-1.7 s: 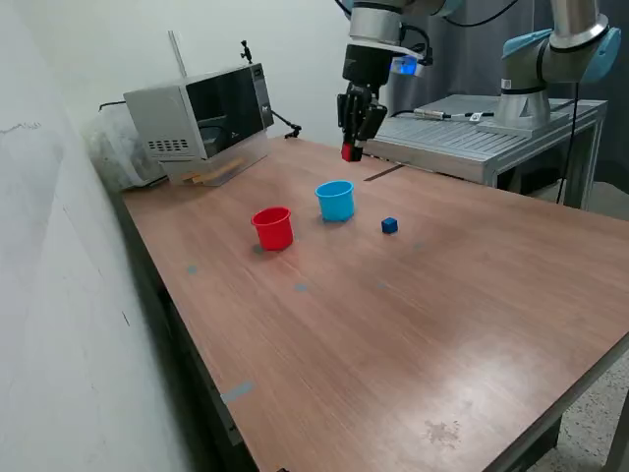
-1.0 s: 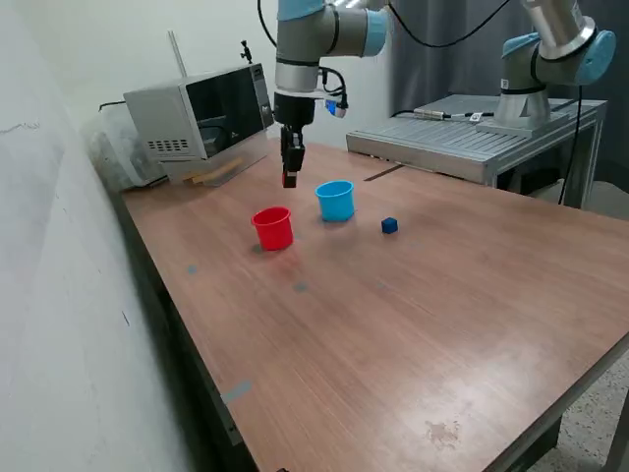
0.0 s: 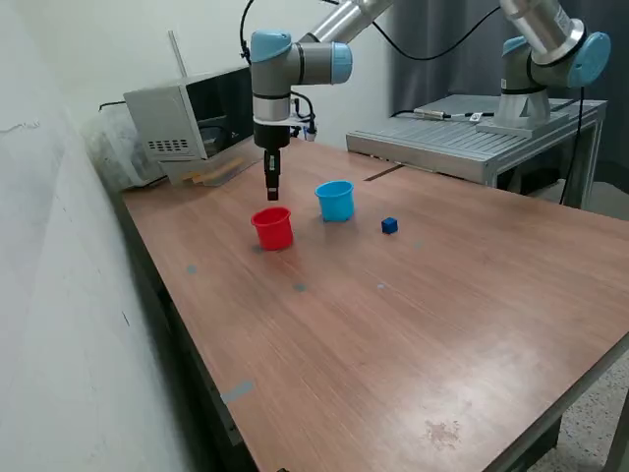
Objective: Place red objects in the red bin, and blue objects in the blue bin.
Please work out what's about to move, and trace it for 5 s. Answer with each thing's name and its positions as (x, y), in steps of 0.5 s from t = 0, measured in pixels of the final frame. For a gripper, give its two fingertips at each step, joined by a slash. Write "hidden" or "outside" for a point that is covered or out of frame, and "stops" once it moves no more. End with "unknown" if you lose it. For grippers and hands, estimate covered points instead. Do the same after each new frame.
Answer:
gripper: (273, 195)/(273, 195) (273, 199)/(273, 199) (269, 198)/(269, 198) (272, 185)/(272, 203) (299, 160)/(303, 177) (360, 143)/(376, 158) (397, 146)/(419, 161) (393, 162)/(415, 178) (387, 186)/(407, 205) (389, 200)/(409, 219) (391, 205)/(412, 224)

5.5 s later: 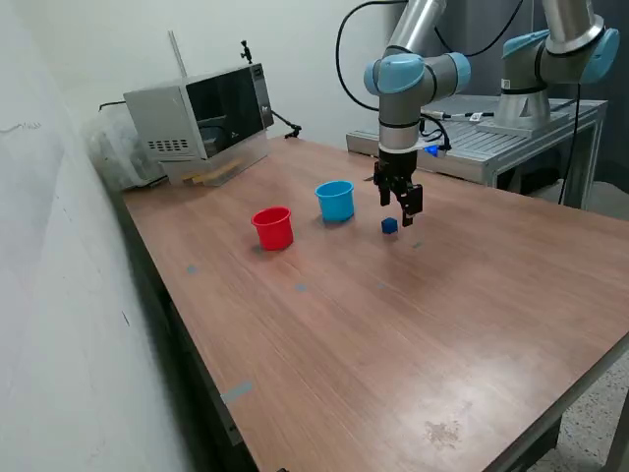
gripper: (386, 205)/(407, 224) (382, 208)/(403, 227) (381, 210)/(402, 229) (380, 210)/(403, 228) (379, 210)/(403, 228) (379, 210)/(403, 227) (381, 212)/(406, 229) (383, 216)/(409, 232) stops

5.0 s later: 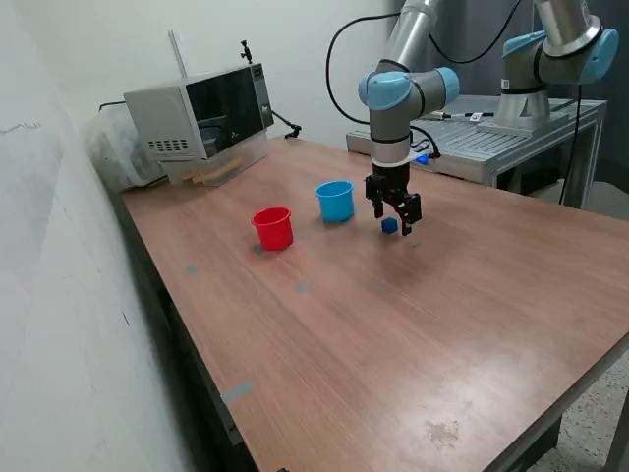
blue cube: (389, 225) (389, 225) (390, 225) (386, 211) (379, 192) (360, 172) (344, 168) (340, 171) (339, 175) (337, 180) (338, 191)
gripper: (381, 217)/(406, 233) (380, 217)/(405, 233) (392, 229)/(392, 229) (390, 224)/(390, 224) (383, 194)/(383, 194) (359, 172)/(359, 172) (344, 171)/(344, 171) (342, 174)/(342, 174) (341, 179)/(341, 179) (337, 180)/(337, 180) (332, 173)/(340, 182)

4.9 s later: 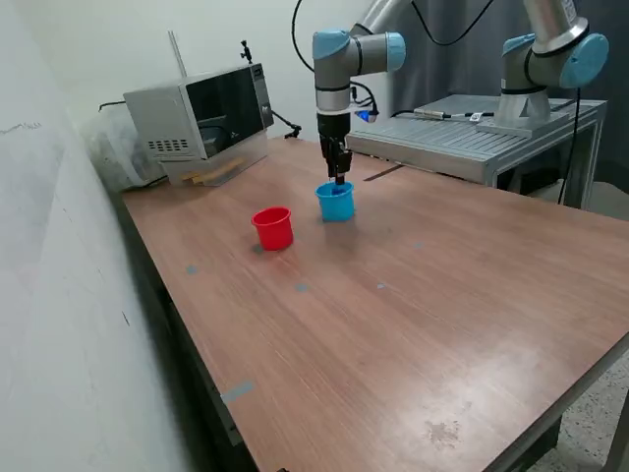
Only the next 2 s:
gripper: (336, 181)/(336, 181) (328, 164)/(340, 177) (347, 102)/(366, 111) (438, 34)/(480, 36) (493, 21)/(538, 19)

